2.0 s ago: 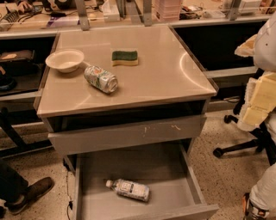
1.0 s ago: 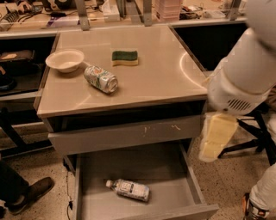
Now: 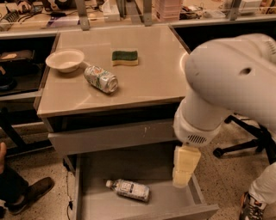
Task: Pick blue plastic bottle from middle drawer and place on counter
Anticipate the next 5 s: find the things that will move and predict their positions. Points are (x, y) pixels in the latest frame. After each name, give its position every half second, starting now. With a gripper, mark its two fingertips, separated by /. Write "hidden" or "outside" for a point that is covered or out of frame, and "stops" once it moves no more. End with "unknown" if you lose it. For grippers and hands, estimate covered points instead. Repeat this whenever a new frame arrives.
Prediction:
robot gripper: (179, 185)/(178, 122) (162, 199)/(164, 147) (151, 206)/(155, 163) (148, 206)/(153, 165) (138, 207)/(144, 168) (129, 204)/(137, 169) (126, 205)/(135, 171) (125, 205)/(135, 172) (124, 205)/(136, 175) (124, 209)/(136, 179) (124, 213)/(137, 181)

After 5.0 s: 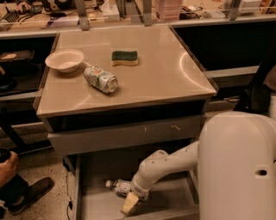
clear plastic bottle with blue label: (129, 190) (129, 190) (129, 192) (130, 193) (135, 191) (143, 186) (155, 175) (167, 164) (172, 157) (188, 132) (205, 107)
robot gripper: (124, 213)/(137, 181) (126, 208)/(136, 185) (129, 202)/(136, 189) (130, 204)/(137, 190) (134, 203)/(143, 189) (142, 198)/(151, 184) (153, 187)/(162, 173) (164, 177)/(174, 163) (169, 170)/(179, 156) (183, 146)/(193, 131) (198, 121)/(209, 106)

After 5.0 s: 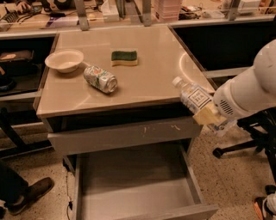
clear plastic bottle with blue label: (205, 107) (202, 103) (197, 95) (185, 82) (174, 71) (162, 66) (154, 64) (155, 65) (158, 66) (161, 67) (163, 68)
robot gripper: (198, 121)/(209, 106) (195, 117)/(206, 102) (190, 109)/(200, 93) (178, 94)/(188, 80) (169, 82)/(178, 68) (157, 77)/(165, 63) (150, 75)/(157, 62) (151, 75)/(158, 63) (153, 76)/(161, 64) (156, 77)/(164, 65) (158, 78)/(166, 65)

